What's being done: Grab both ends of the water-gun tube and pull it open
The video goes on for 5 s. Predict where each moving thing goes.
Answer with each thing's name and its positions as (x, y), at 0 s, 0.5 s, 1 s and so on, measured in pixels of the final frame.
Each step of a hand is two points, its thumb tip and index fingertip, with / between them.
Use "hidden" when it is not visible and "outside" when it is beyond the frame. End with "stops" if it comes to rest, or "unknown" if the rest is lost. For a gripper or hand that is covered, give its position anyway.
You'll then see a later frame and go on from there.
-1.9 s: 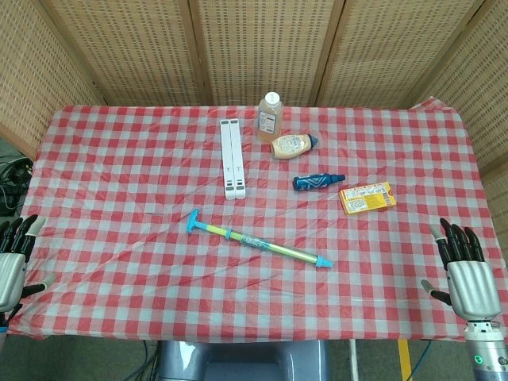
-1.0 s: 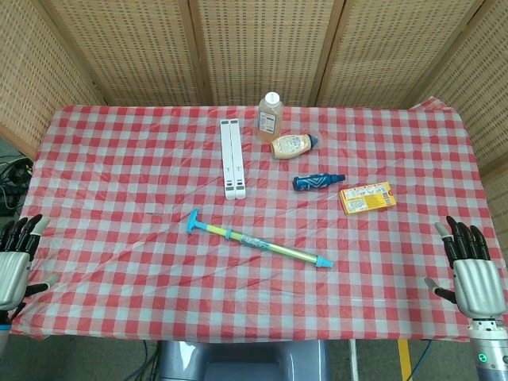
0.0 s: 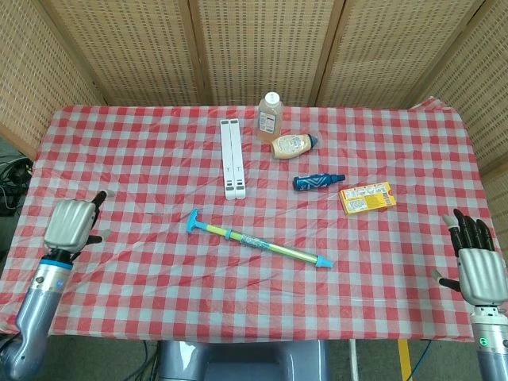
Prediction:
blue and green water-gun tube: (258, 243) (258, 243) (258, 243) (258, 243) (258, 243) (258, 245) (249, 240) (240, 228) (231, 214) (224, 204) (226, 203)
left hand: (109, 231)/(113, 194) (150, 217)/(157, 195) (178, 223)/(186, 204) (194, 230)/(202, 213) (199, 233)/(208, 216) (201, 236)/(211, 220) (192, 229)/(199, 211) (178, 220)/(183, 205) (167, 212)/(169, 197) (158, 205)/(160, 190) (160, 204)/(160, 190)
right hand: (433, 271)/(444, 216) (433, 268)/(445, 214) (435, 267)/(448, 213) (437, 266)/(451, 212) (437, 266)/(453, 211) (437, 265)/(453, 211) (434, 267)/(448, 212) (428, 266)/(441, 212) (412, 252)/(421, 203) (373, 230)/(374, 194) (348, 226)/(347, 195)

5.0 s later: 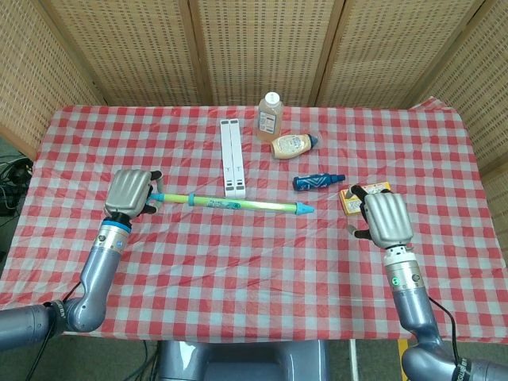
blue and green water-gun tube: (226, 203) (236, 205) (245, 210) (248, 212) (249, 211) (254, 212) (260, 210) (264, 209) (265, 206) (264, 207) (259, 220)
left hand: (160, 204)/(160, 190) (169, 206)/(170, 191) (177, 207)/(178, 194) (179, 209)/(180, 196) (180, 211)/(181, 198) (180, 212)/(180, 199) (169, 213)/(167, 199) (156, 215)/(154, 202) (145, 214)/(143, 201) (139, 213)/(137, 200) (139, 224)/(140, 193)
right hand: (348, 226)/(347, 195) (326, 233)/(325, 206) (319, 232)/(319, 207) (317, 232)/(318, 209) (321, 226)/(321, 209) (326, 224)/(326, 208) (345, 222)/(345, 207) (366, 218)/(366, 202) (380, 216)/(380, 199) (387, 217)/(387, 197) (385, 228)/(391, 190)

